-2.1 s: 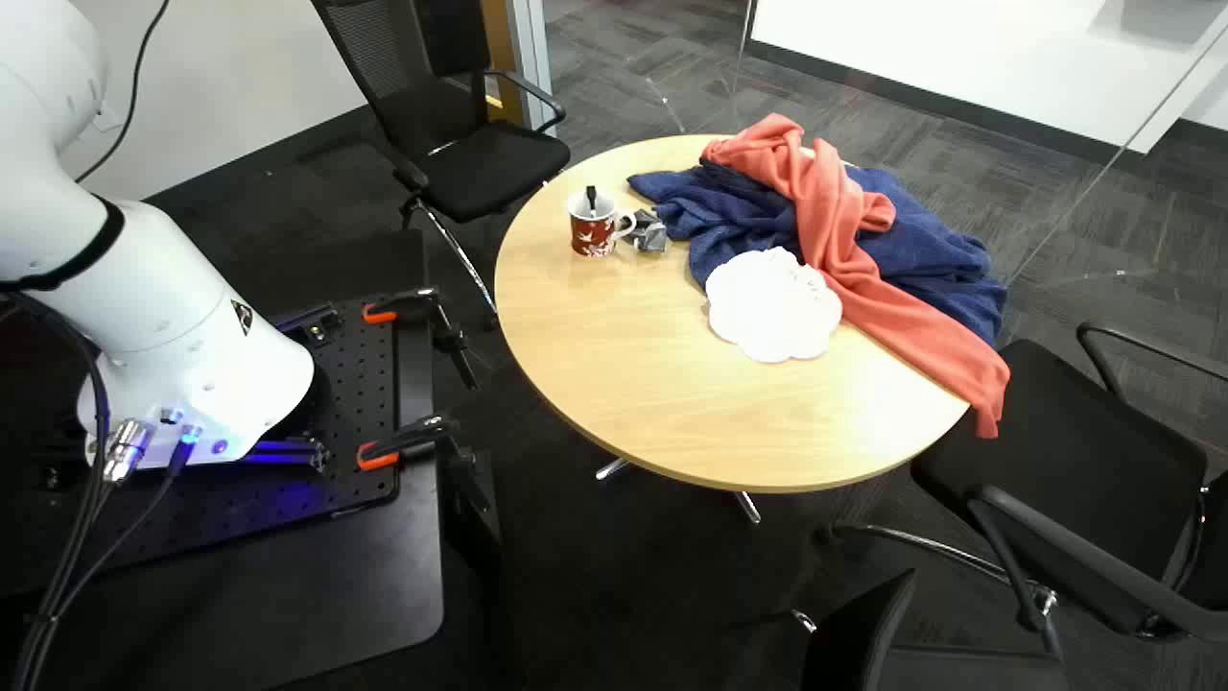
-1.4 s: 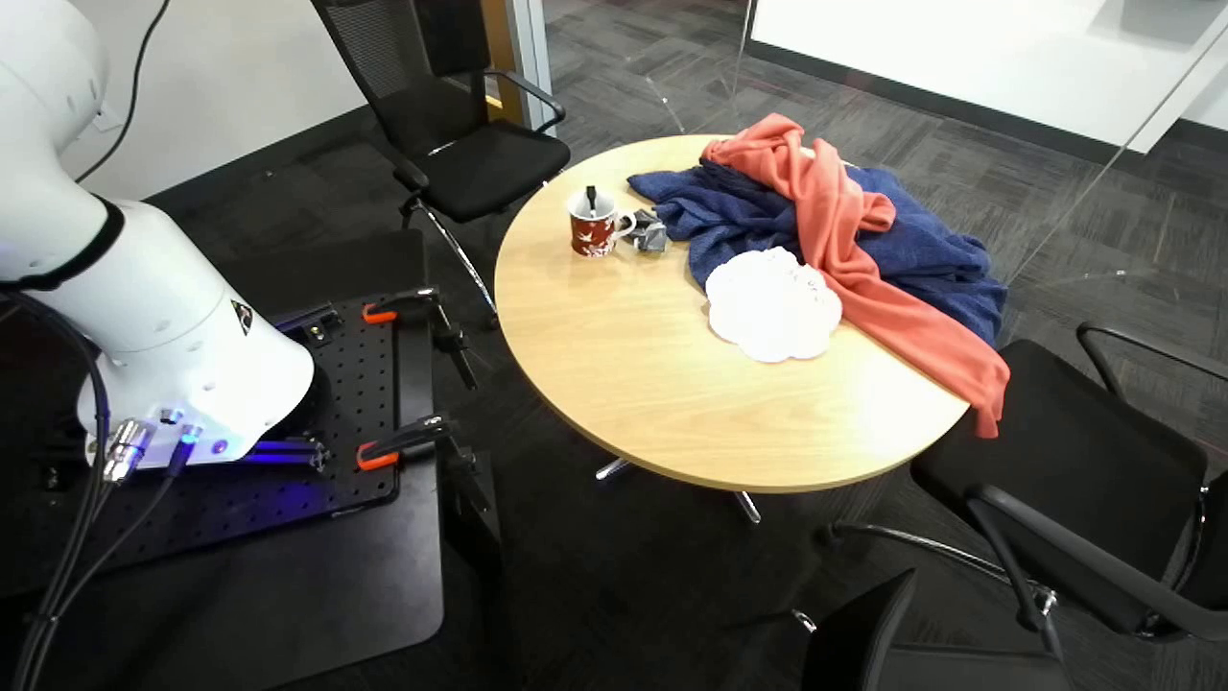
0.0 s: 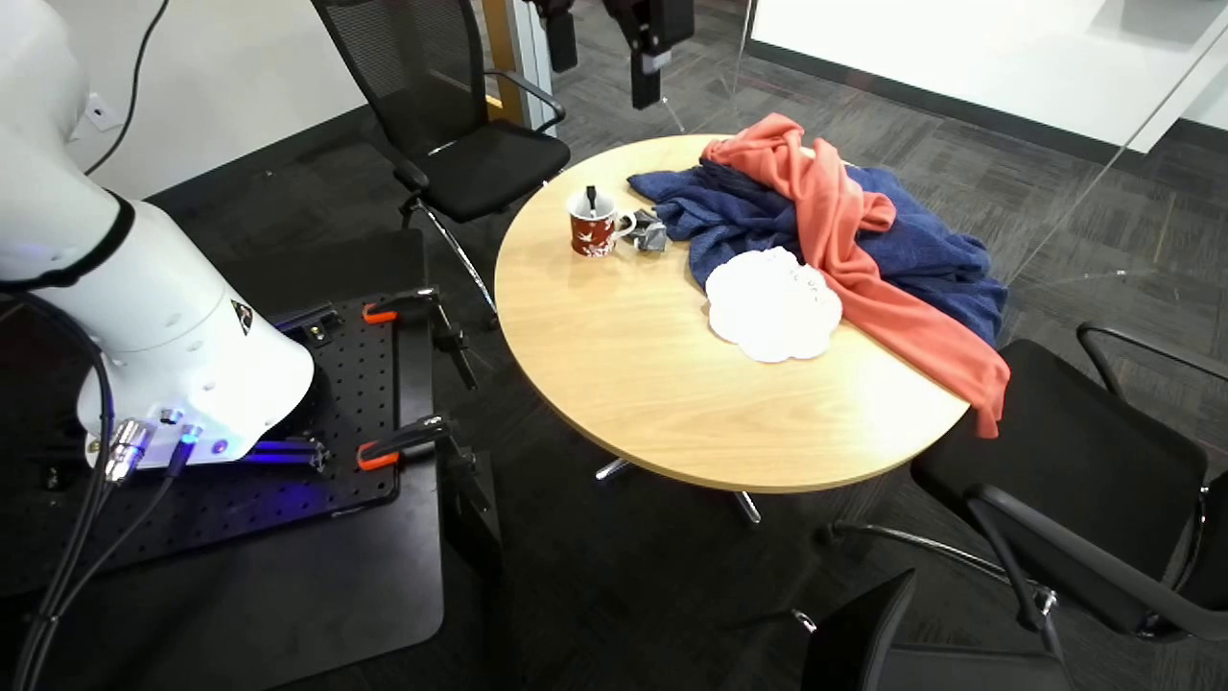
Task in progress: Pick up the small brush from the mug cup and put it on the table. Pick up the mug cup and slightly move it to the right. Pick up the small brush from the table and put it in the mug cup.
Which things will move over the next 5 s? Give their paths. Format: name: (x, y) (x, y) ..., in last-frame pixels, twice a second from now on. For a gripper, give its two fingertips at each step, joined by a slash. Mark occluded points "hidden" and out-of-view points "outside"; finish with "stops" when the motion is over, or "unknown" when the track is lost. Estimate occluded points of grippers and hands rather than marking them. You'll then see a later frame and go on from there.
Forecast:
gripper: (646, 102)/(570, 71) (620, 129)/(550, 102) (616, 131)/(546, 105) (619, 129)/(548, 108) (615, 120)/(547, 115) (597, 130)/(535, 134) (601, 143)/(545, 150) (612, 166)/(560, 172) (613, 169)/(562, 175) (604, 181)/(555, 186) (601, 186)/(559, 191)

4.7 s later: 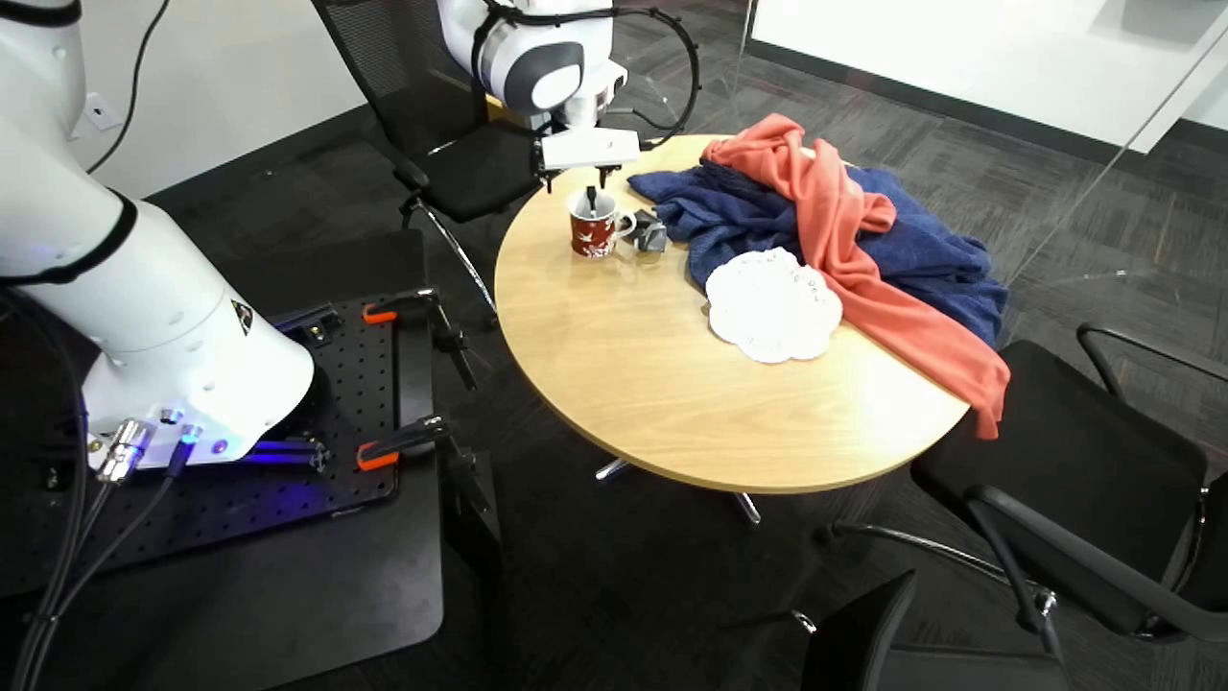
small black and white marker brush: (595, 213) (595, 213) (595, 213) (595, 213) (595, 214) (595, 214) (595, 200) (610, 179) (628, 202) (634, 249) (629, 276)
gripper: (602, 185)/(554, 190) (600, 189)/(568, 193) (605, 198)/(586, 200) (610, 205)/(589, 207) (608, 215)/(588, 217) (600, 217)/(595, 217) (599, 190)/(594, 190) (609, 158)/(603, 159) (642, 185)/(636, 186) (641, 247)/(635, 246) (639, 270)/(630, 267)

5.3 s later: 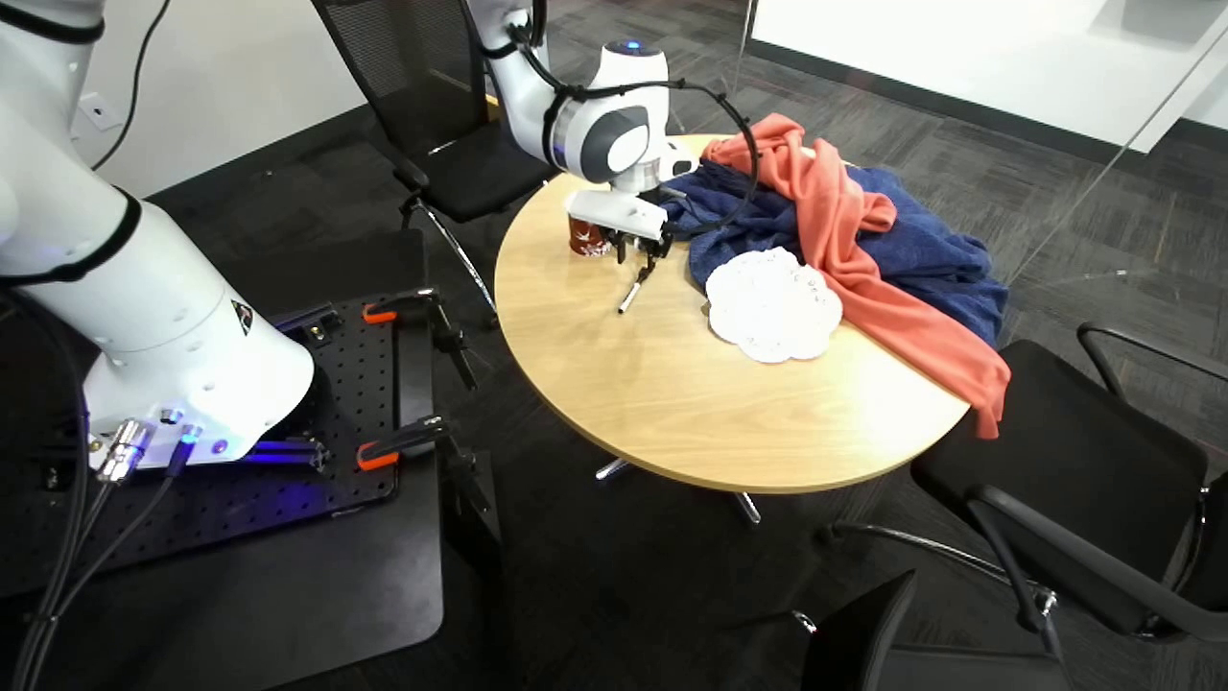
red and white mug: (593, 225) (593, 225) (593, 225) (593, 225) (593, 225) (593, 225) (593, 225) (593, 225) (595, 224) (607, 222) (620, 219)
gripper: (651, 269)/(625, 262) (656, 242)/(610, 233) (644, 202)/(600, 195) (631, 210)/(589, 198) (622, 215)/(584, 199) (621, 225)/(584, 208) (624, 226)/(588, 210) (625, 235)/(593, 220) (617, 235)/(606, 229) (615, 232)/(611, 230) (639, 222)/(635, 220)

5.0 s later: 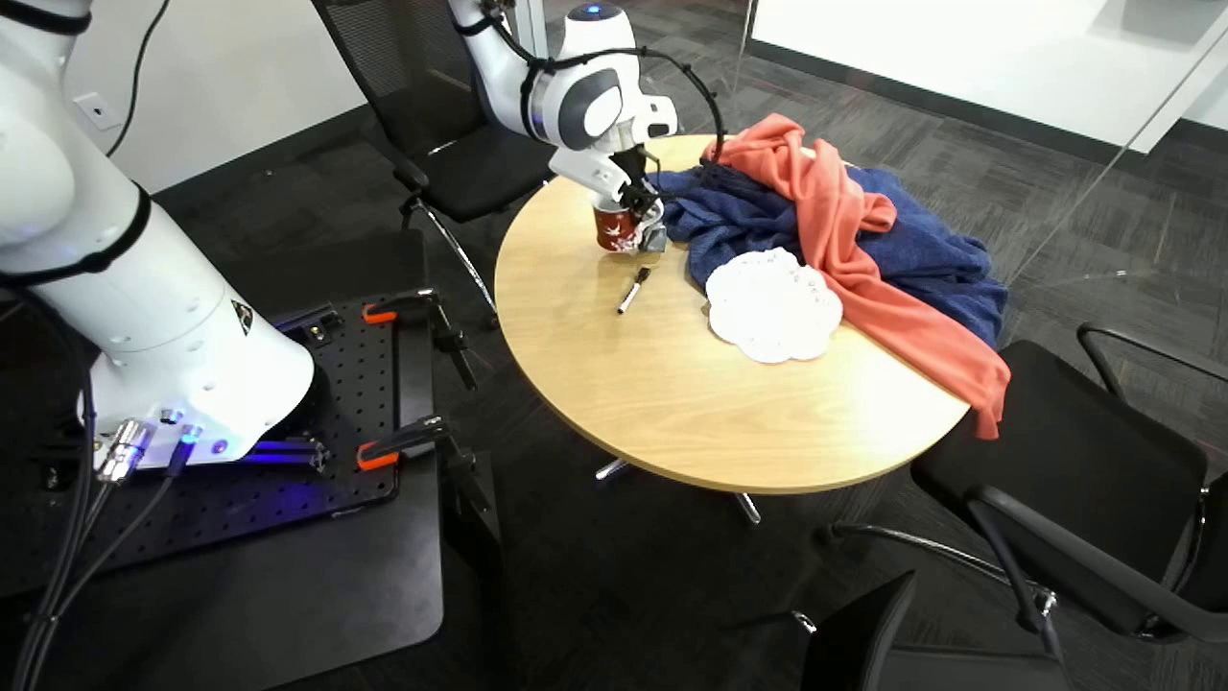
red and white mug: (620, 219) (657, 219) (658, 222) (682, 252) (710, 286) (704, 314) (698, 330) stops
gripper: (639, 222)/(635, 220) (679, 222)/(676, 220) (678, 225)/(674, 223) (711, 251)/(708, 249) (726, 294)/(724, 291) (716, 326)/(715, 322) (709, 343)/(707, 340) (708, 344)/(706, 340) (711, 346)/(707, 339) (724, 345)/(711, 318) (726, 292)/(706, 268)

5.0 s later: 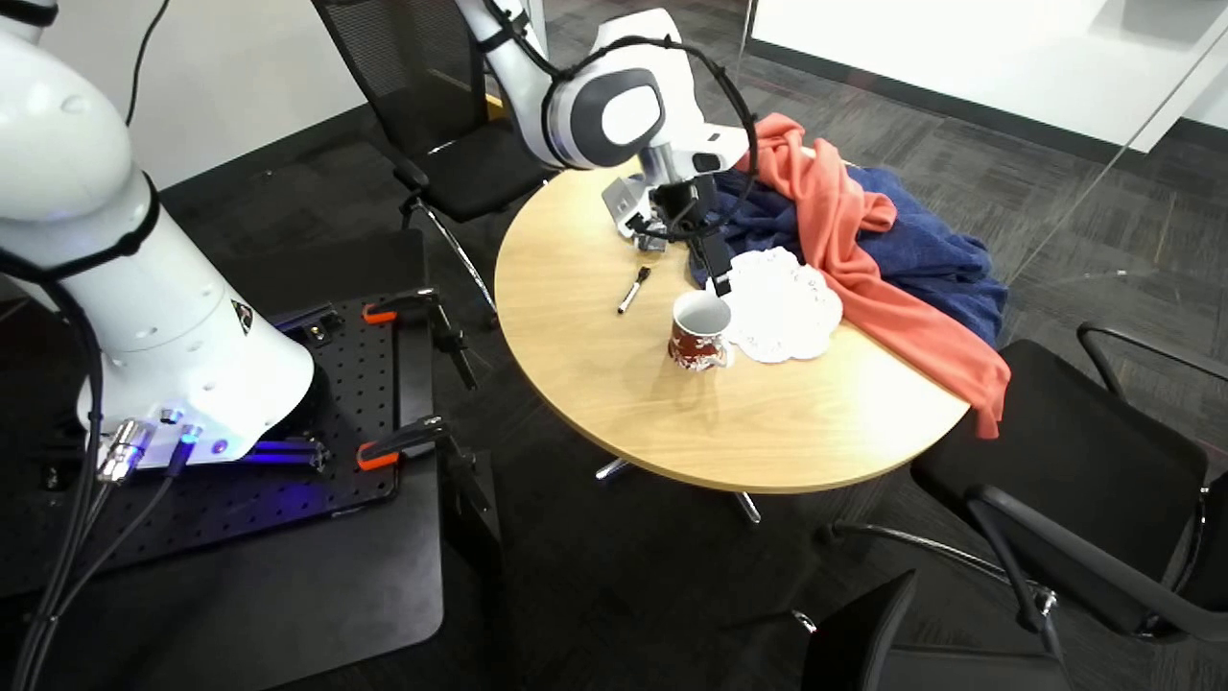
small black and white marker brush: (633, 290) (633, 290) (633, 290) (633, 290) (633, 290) (633, 290) (633, 290) (633, 290) (634, 290) (644, 284) (668, 251)
gripper: (726, 292)/(706, 268) (705, 254)/(676, 234) (681, 244)/(642, 227) (679, 258)/(637, 239) (673, 259)/(631, 241) (658, 273)/(616, 257) (660, 286)/(619, 270) (659, 288)/(619, 273) (648, 288)/(631, 282) (651, 285)/(647, 283) (678, 246)/(673, 244)

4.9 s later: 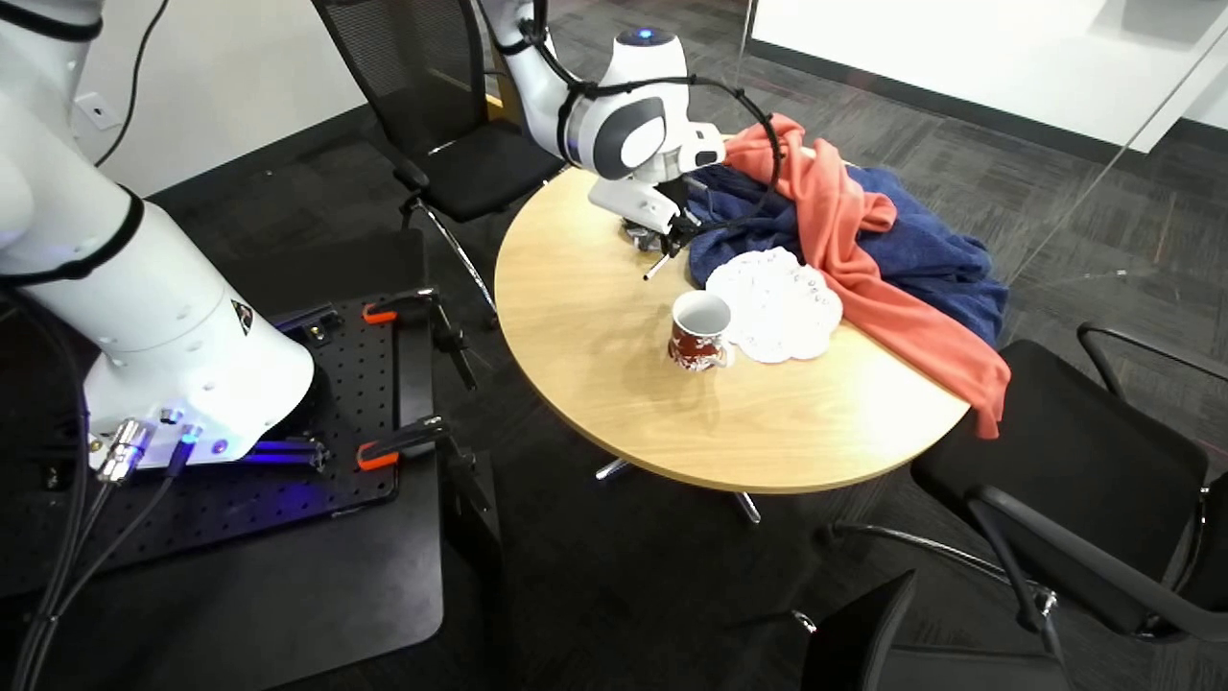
small black and white marker brush: (666, 257) (677, 218) (675, 209) (685, 214) (704, 222) (722, 232) (731, 242) (742, 258) (741, 270) (739, 281) (737, 288)
gripper: (676, 253)/(671, 251) (687, 214)/(682, 212) (682, 204)/(677, 201) (698, 211)/(693, 208) (715, 215)/(711, 213) (737, 225)/(733, 223) (743, 236)/(740, 234) (755, 253)/(752, 250) (752, 263)/(750, 261) (750, 276)/(748, 273) (746, 284)/(744, 281)

